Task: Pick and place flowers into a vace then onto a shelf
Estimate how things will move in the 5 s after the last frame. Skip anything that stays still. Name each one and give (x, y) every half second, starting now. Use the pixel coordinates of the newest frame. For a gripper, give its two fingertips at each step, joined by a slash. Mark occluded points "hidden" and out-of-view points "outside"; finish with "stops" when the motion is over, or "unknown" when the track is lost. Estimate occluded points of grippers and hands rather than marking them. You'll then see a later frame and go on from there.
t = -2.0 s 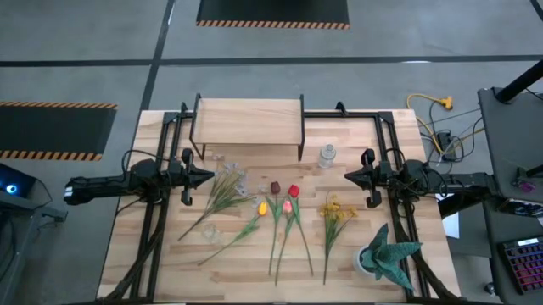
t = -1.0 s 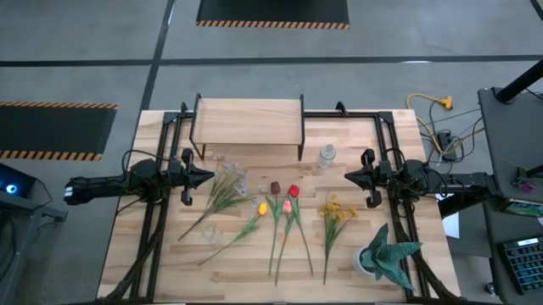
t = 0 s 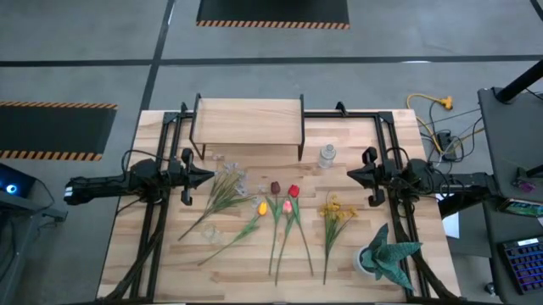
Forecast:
robot's right gripper: (347, 173)/(347, 173) (346, 170)/(345, 167) (339, 167)/(338, 158) (316, 172)/(319, 166) (316, 201)/(323, 196) (325, 215)/(336, 211) (326, 226)/(336, 221) (328, 230)/(338, 226) (330, 232)/(339, 228) (332, 230)/(335, 229) (333, 228)/(334, 228)

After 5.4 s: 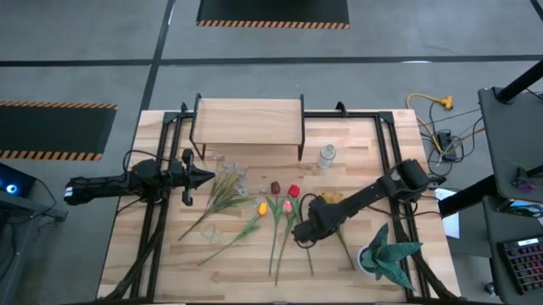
yellow daisy bunch: (336, 220) (323, 182) (328, 149) (334, 123) (325, 102) (320, 93) (343, 97) (349, 104) (344, 111) (339, 121) (338, 125)
robot's right gripper: (331, 218)/(332, 218) (319, 183)/(319, 183) (324, 148)/(324, 148) (340, 124)/(340, 124) (314, 114)/(314, 114) (314, 98)/(314, 98) (335, 112)/(335, 112) (341, 117)/(341, 117) (337, 124)/(338, 124) (334, 133)/(334, 133) (332, 134)/(333, 134)

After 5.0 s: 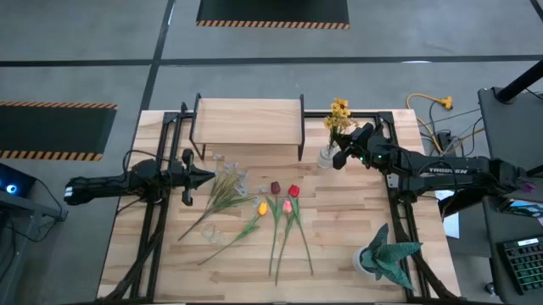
red tulip: (300, 224) (300, 224) (300, 224) (300, 224) (300, 224) (300, 224) (301, 224) (301, 224) (303, 221) (307, 210) (316, 186)
robot's right gripper: (332, 134)/(333, 134) (330, 137)/(338, 130) (337, 147)/(345, 139) (334, 169)/(341, 161) (322, 199)/(332, 192) (307, 218)/(317, 211) (291, 226)/(300, 216) (296, 223)/(305, 215) (301, 220)/(303, 218) (306, 213)/(306, 213) (313, 182)/(313, 182)

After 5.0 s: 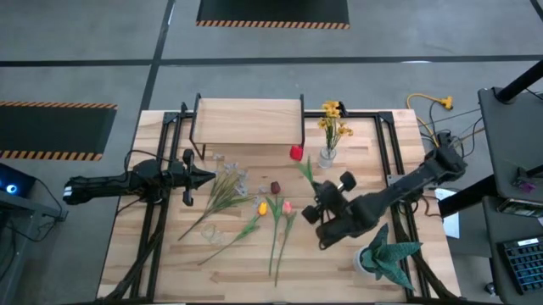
red tulip: (316, 186) (322, 194) (327, 191) (332, 169) (336, 148) (331, 138) (325, 132) stops
robot's right gripper: (313, 182)/(313, 182) (322, 177)/(322, 177) (319, 187)/(319, 187) (322, 158)/(322, 158) (324, 139)/(324, 138) (318, 129)/(319, 129) (316, 124)/(317, 124) (314, 124)/(314, 124) (316, 122)/(316, 122) (314, 125)/(314, 125) (313, 128)/(313, 127)

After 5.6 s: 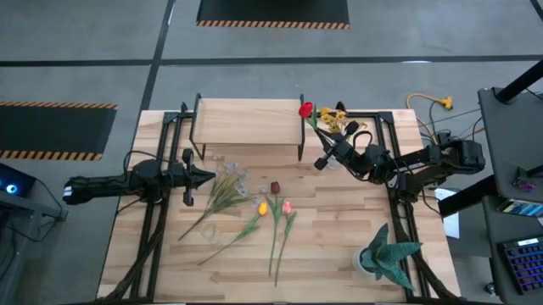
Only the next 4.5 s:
yellow daisy bunch: (334, 132) (338, 133) (341, 135) (342, 136) (348, 138) stops
red tulip: (322, 136) (323, 132) (325, 128) (325, 127) (327, 127) (322, 140) (311, 162) (298, 181) (291, 181) (292, 180)
clear glass vase: (335, 158) (338, 161) (340, 164) (341, 167) stops
robot's left gripper: (214, 176)/(214, 176) (214, 176)/(214, 176) (214, 176)/(214, 176) (214, 176)/(214, 176) (214, 176)/(214, 176) (214, 176)/(214, 176) (213, 172)/(213, 172) (207, 165)/(206, 177) (230, 167)/(227, 181) (276, 168)/(274, 183)
robot's right gripper: (315, 129)/(315, 128) (319, 126)/(319, 126) (320, 127)/(321, 127) (320, 126)/(320, 126) (321, 125)/(321, 125) (325, 127)/(325, 127) (305, 169)/(306, 168) (291, 179)/(291, 179) (286, 178)/(286, 178) (287, 177)/(287, 177)

